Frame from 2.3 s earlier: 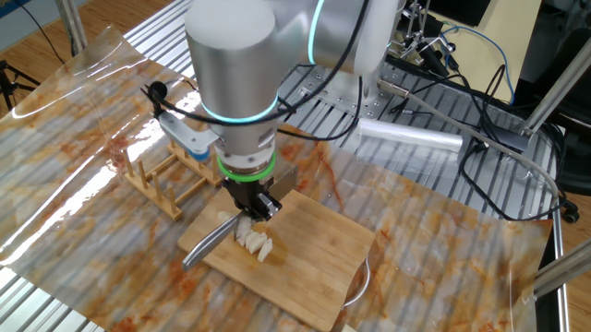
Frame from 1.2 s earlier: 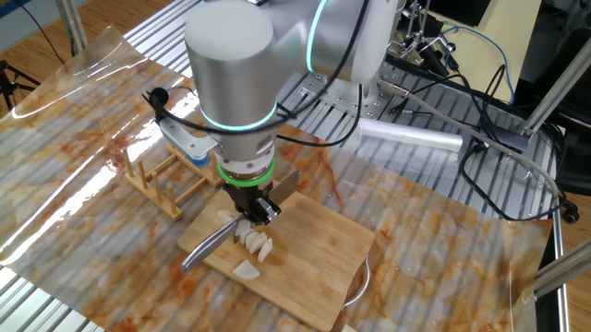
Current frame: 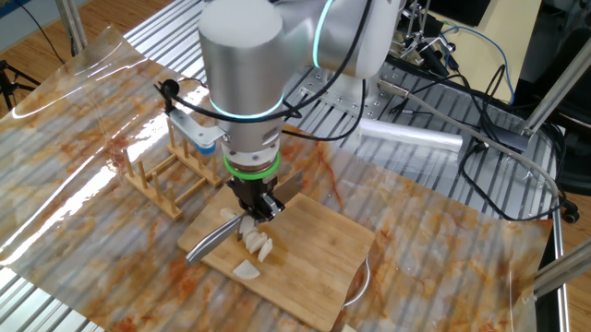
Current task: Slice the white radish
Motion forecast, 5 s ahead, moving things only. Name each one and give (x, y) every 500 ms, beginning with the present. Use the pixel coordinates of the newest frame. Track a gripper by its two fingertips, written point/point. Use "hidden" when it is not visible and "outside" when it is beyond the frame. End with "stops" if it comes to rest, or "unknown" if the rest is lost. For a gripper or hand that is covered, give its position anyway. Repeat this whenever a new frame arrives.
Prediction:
steel cleaver: (252, 214) (253, 215) (255, 208) (255, 199) (248, 197) (250, 198) (250, 208) (251, 212) (251, 211) (251, 212) (252, 207)
gripper: (259, 222)/(259, 222) (260, 223)/(260, 223) (263, 215)/(263, 215) (258, 207)/(258, 206) (255, 206)/(255, 206) (256, 209)/(256, 208) (256, 219)/(256, 219) (257, 215)/(256, 215) (256, 222)/(256, 222) (259, 218)/(259, 218) (259, 210)/(258, 210)

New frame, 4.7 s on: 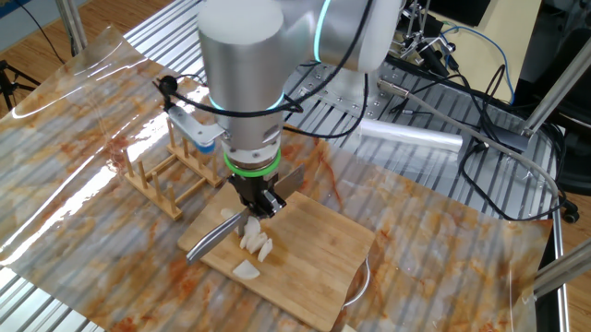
steel cleaver: (252, 211) (251, 205) (247, 200) (246, 199) (245, 198) (246, 200) (248, 207) (249, 207) (248, 203) (245, 198) (243, 193)
white radish slice: (252, 226) (257, 221) (278, 210) stops
white radish slice: hidden hidden (245, 217) (245, 216) (244, 216) (244, 219) (244, 222) (245, 221) (248, 221) (251, 223) (254, 226)
gripper: (259, 218)/(259, 218) (259, 210)/(258, 210) (254, 207)/(253, 207) (251, 205)/(250, 204) (251, 206)/(250, 206) (252, 206)/(252, 206) (252, 218)/(252, 218) (255, 217)/(255, 217) (256, 208)/(255, 207) (251, 201)/(251, 201) (249, 202)/(248, 202)

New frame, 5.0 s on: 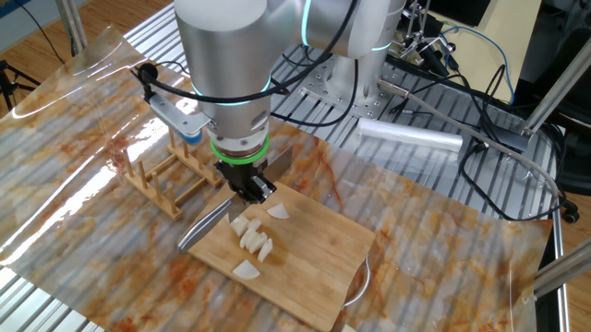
gripper: (249, 202)/(249, 202) (249, 203)/(248, 203) (249, 213)/(249, 213) (250, 211)/(250, 211) (250, 215)/(250, 215) (253, 215)/(253, 214) (254, 206)/(253, 206) (253, 200)/(252, 200) (247, 200)/(247, 199) (246, 201)/(246, 201) (247, 212)/(247, 212)

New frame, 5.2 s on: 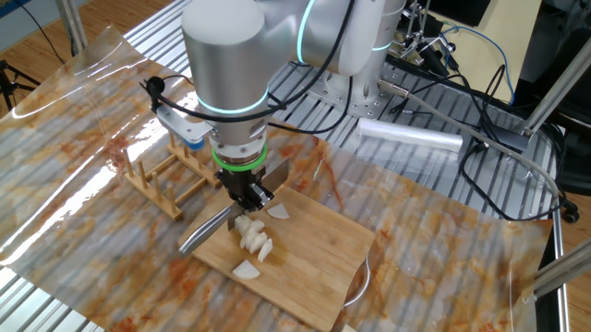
steel cleaver: (242, 201) (244, 203) (242, 196) (240, 188) (239, 188) (239, 191) (238, 194) (239, 195) (241, 192) (240, 189) (237, 184)
white radish slice: hidden hidden hidden hidden hidden hidden (238, 217) (239, 216) (241, 213) (240, 209) (237, 205)
gripper: (248, 212)/(248, 212) (250, 210)/(250, 210) (251, 201)/(251, 200) (247, 196)/(247, 195) (245, 197)/(245, 196) (244, 206)/(244, 206) (244, 207)/(244, 207) (245, 208)/(244, 208) (248, 201)/(248, 201) (249, 194)/(248, 193) (244, 193)/(244, 193)

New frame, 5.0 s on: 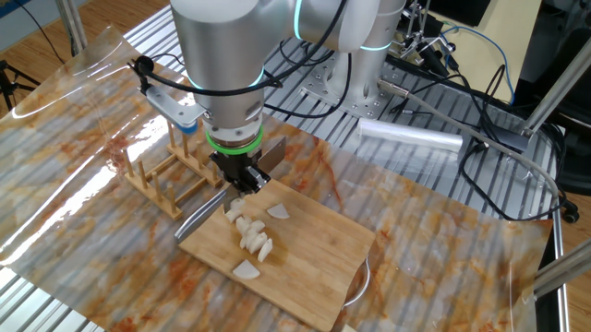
steel cleaver: (237, 184) (236, 184) (236, 185) (238, 190) (239, 196) (238, 192) (236, 188) (234, 186) (234, 192) stops
gripper: (244, 193)/(244, 193) (243, 193)/(242, 193) (243, 195)/(242, 195) (243, 206)/(243, 205) (245, 204)/(245, 204) (246, 195)/(246, 195) (242, 194)/(242, 194) (241, 194)/(241, 193) (241, 201)/(241, 201) (241, 197)/(241, 197) (241, 205)/(241, 205)

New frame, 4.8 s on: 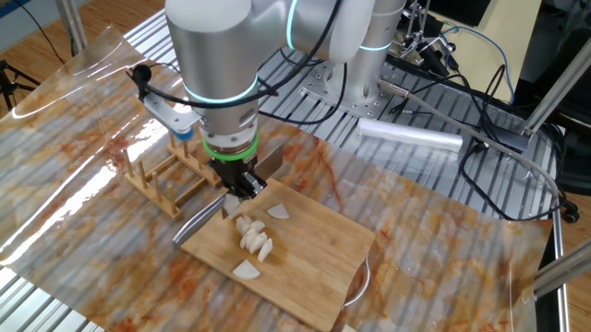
steel cleaver: (235, 189) (235, 196) (242, 198) (243, 197) (243, 197) (242, 195) (241, 190) (237, 188) (231, 192) (225, 195) (224, 194)
white radish slice: (231, 203) (231, 206) (236, 209) (237, 208) (222, 220) (210, 229) stops
gripper: (242, 199)/(241, 199) (243, 205)/(242, 205) (249, 208)/(249, 208) (249, 207)/(249, 206) (252, 207)/(246, 202) (250, 204)/(249, 204) (248, 197)/(248, 196) (244, 195)/(244, 195) (240, 197)/(239, 197) (230, 199)/(230, 198) (228, 199)/(228, 198)

